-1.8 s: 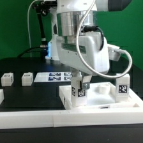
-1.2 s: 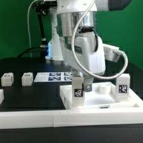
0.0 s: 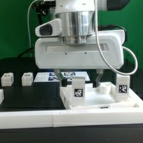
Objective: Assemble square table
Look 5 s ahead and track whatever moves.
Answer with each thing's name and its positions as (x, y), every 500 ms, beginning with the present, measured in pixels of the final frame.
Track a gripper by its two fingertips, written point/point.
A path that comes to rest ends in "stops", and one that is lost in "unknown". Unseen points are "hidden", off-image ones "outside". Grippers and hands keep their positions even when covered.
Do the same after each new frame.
white square tabletop: (93, 97) (93, 97) (93, 97) (93, 97) (93, 97) (93, 97) (101, 99) stops
white tagged table leg: (122, 88) (122, 88) (122, 88) (122, 88) (122, 88) (122, 88) (125, 90) stops
gripper: (67, 86)/(93, 87) (64, 88)/(91, 87) (71, 87)/(83, 87) (72, 87)/(84, 88) (76, 86)/(84, 89) (79, 86)/(82, 89) (81, 86)/(81, 89) (79, 84)/(81, 92) (73, 85)/(88, 91) (70, 86)/(93, 89) (66, 87)/(93, 88)

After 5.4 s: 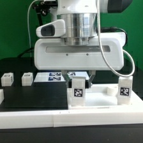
gripper: (70, 88)/(89, 88) (72, 88)/(84, 88) (71, 86)/(83, 87) (64, 86)/(91, 87) (74, 73)/(97, 75) (76, 72)/(98, 74) (81, 71)/(96, 76) (85, 74)/(97, 80) (91, 74)/(98, 82) (94, 80)/(100, 89) (92, 83)/(99, 93)

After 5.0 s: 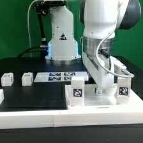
white square tabletop: (99, 99) (97, 98) (96, 97) (93, 97) (89, 96) (89, 95) (90, 93) (92, 91) (87, 90) (81, 89) (72, 87)
white tagged table leg: (78, 92) (78, 91) (79, 91) (78, 92) (80, 92) (88, 89) (101, 85) (113, 81) (112, 78) (106, 74) (95, 70)
white tagged table leg: (124, 90) (123, 89) (123, 88) (120, 87) (118, 85) (114, 82) (109, 77) (104, 72) (94, 69) (81, 67) (65, 66)
gripper: (92, 83)/(99, 93) (94, 86)/(97, 90) (94, 88)/(95, 89) (89, 87)/(90, 88) (80, 86)/(82, 87) (69, 86)/(71, 87) (63, 87)/(66, 88) (63, 89)/(65, 89) (59, 89)/(62, 89) (58, 92)/(60, 92) (55, 93)/(56, 92)

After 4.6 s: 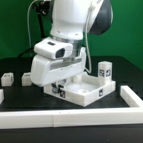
white square tabletop: (80, 88) (71, 87) (69, 87) (76, 91) (78, 92) (86, 94) (100, 97) (100, 98) (99, 97) (97, 97) (97, 97)
white tagged table leg: (105, 73) (89, 70) (63, 70) (57, 73) (58, 74) (64, 75) (76, 77) stops
white tagged table leg: (78, 66) (67, 66) (78, 68) (91, 71) (93, 72) (100, 74) (115, 76) (115, 77) (114, 77) (113, 77) (112, 76)
gripper: (57, 92)/(59, 92) (56, 94)/(56, 93) (58, 97)/(58, 96) (69, 103)/(68, 102) (71, 105)/(71, 104) (80, 108)/(80, 106) (96, 111)/(95, 110) (94, 111)/(94, 110) (93, 112)/(89, 100) (92, 108)/(88, 95) (90, 80)/(87, 71)

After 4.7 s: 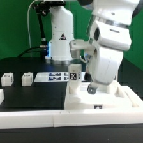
gripper: (91, 97)/(87, 86) (85, 67)/(85, 60) (73, 61)/(77, 55) (66, 60)/(73, 56) (51, 60)/(65, 57) (50, 59)/(65, 57) (39, 61)/(58, 59) (36, 63)/(56, 60) (28, 64)/(48, 63) (24, 68)/(44, 67) (21, 70)/(41, 69)

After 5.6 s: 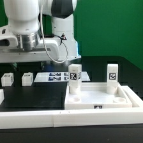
white tagged table leg: (27, 79) (27, 79) (27, 79) (27, 79) (28, 79) (30, 77) (32, 76) (36, 66) (37, 59) (38, 54) (40, 53)
gripper: (21, 70)/(40, 69) (17, 71)/(37, 70) (18, 74)/(37, 74) (18, 76)/(37, 75) (19, 77)/(38, 76) (25, 76)/(33, 76) (27, 73)/(35, 73) (32, 58)/(40, 58) (31, 58)/(40, 58) (30, 50)/(39, 50) (31, 49)/(41, 49)

